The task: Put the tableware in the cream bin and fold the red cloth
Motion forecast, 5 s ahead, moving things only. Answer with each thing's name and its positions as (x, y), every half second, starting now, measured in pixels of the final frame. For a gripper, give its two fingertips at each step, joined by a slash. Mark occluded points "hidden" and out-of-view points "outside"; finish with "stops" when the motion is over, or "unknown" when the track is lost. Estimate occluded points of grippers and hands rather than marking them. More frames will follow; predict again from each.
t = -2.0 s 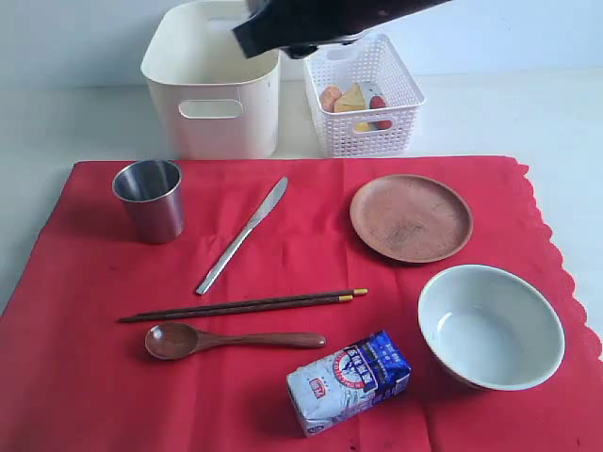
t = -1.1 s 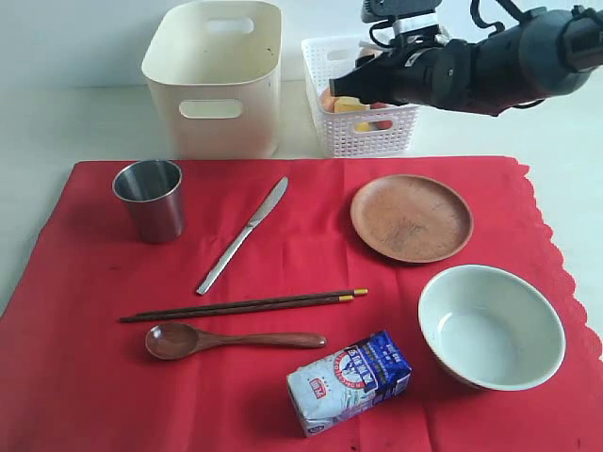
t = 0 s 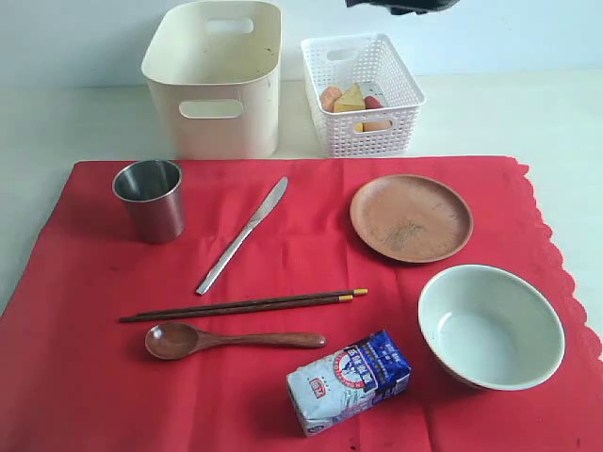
blue and white milk carton: (349, 382) (349, 382) (349, 382) (349, 382) (347, 381) (345, 379) (345, 379) (345, 365) (342, 287) (369, 151) (392, 94)
robot's right gripper: outside (434, 9)/(434, 9) (379, 201)/(380, 201) (344, 344)/(345, 340) (320, 397)/(340, 308) (312, 396)/(335, 299) (325, 427)/(341, 310) (334, 408)/(338, 340) (314, 341)/(325, 286) (360, 188)/(392, 157) (372, 101)/(403, 83)

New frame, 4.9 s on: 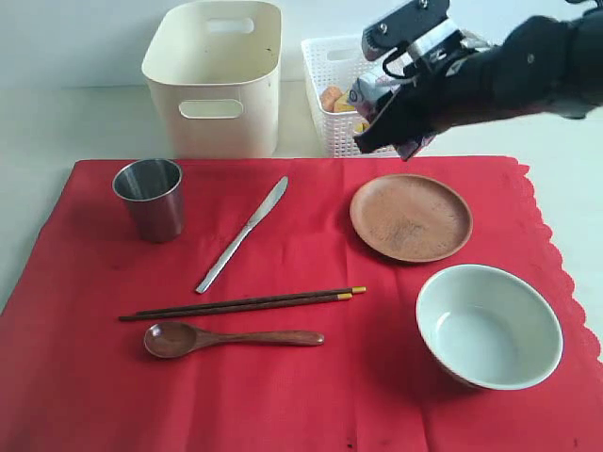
blue and white milk carton: (394, 105) (386, 49) (385, 76) (379, 93) (371, 95) stops
robot's right gripper: (369, 121)/(400, 101) (365, 51)/(396, 43) (358, 65)/(393, 63) (339, 53)/(395, 50) (400, 4)/(413, 0) (492, 14)/(493, 14) (554, 108)/(555, 108) (508, 123)/(509, 123) (503, 122)/(503, 122) (463, 188)/(464, 188) (458, 176)/(474, 174)

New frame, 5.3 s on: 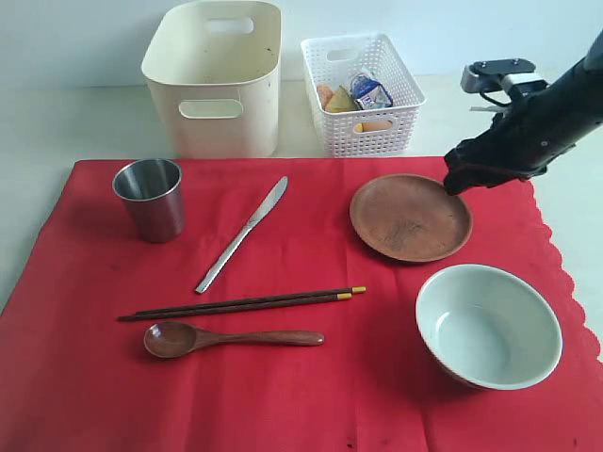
brown wooden plate: (411, 218) (411, 218) (410, 218) (404, 219) (393, 214) (383, 195) (380, 167) (383, 127) (340, 75) (296, 23) (263, 22)
robot's right gripper: (445, 189)/(483, 182) (438, 209)/(475, 204) (436, 211)/(473, 207) (433, 216)/(445, 214) (432, 175)/(436, 175) (422, 156)/(427, 156) (423, 129)/(427, 130) (427, 89)/(431, 89) (424, 81)/(428, 82) outside outside

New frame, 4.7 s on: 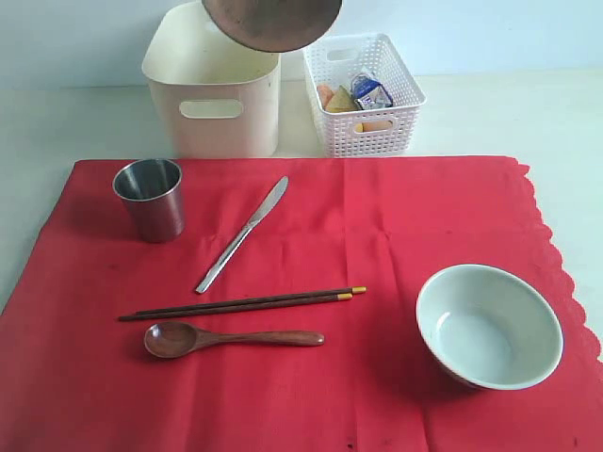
brown wooden plate: (271, 4) (255, 37) (239, 71) (224, 102) (222, 105) (220, 107) stops
white ceramic bowl: (490, 327) (490, 327) (490, 327) (490, 327) (490, 327) (490, 327) (491, 329) (494, 336) (498, 343) (431, 253) (356, 146)
robot's right gripper: outside (265, 1)/(270, 2) outside outside/(281, 3) outside (460, 128)/(460, 128) (508, 284)/(529, 238) (485, 319)/(507, 269) (513, 314)/(515, 311) (466, 228)/(467, 225) (377, 119)/(379, 117)

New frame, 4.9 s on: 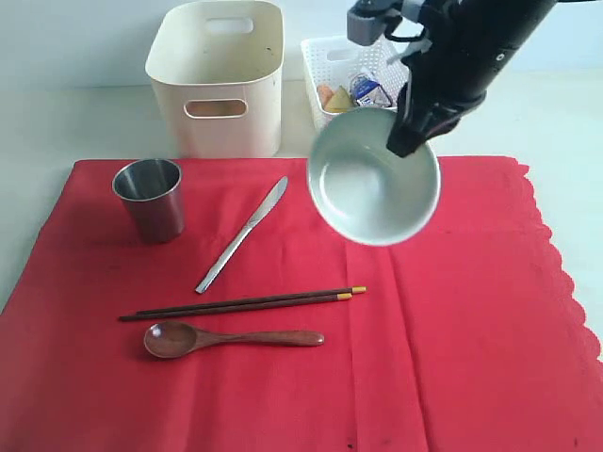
white ceramic bowl: (373, 176) (307, 62) (260, 8) (230, 11) (222, 25) (226, 38) (229, 49) stops
robot's right gripper: (393, 150)/(394, 147) (331, 26)/(334, 24) outside outside (260, 14)/(262, 14) (251, 13)/(271, 13) outside (318, 24)/(318, 24) (234, 118)/(235, 117) (140, 185)/(173, 142) (120, 230)/(145, 178)

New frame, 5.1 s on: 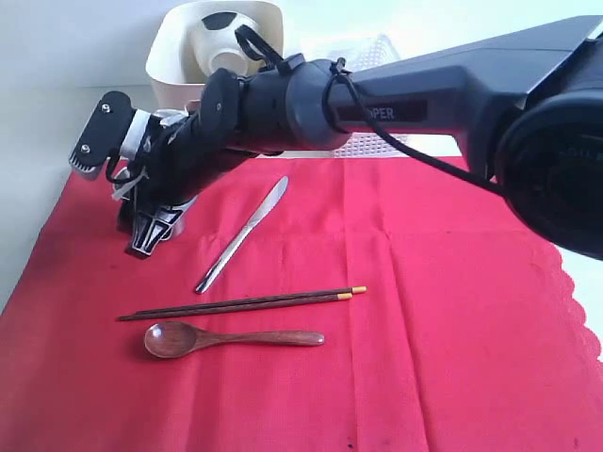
steel cup: (149, 201) hidden hidden hidden hidden hidden (217, 97) (219, 95) (220, 94) (224, 98) (226, 100)
robot's right gripper: (124, 230)/(146, 184) (139, 219)/(142, 211) (118, 181)/(121, 172) outside (196, 46)/(202, 41) (183, 46)/(190, 41) (163, 58)/(211, 32) outside (288, 104)/(288, 104) (280, 309)/(295, 262) (224, 380)/(242, 313)

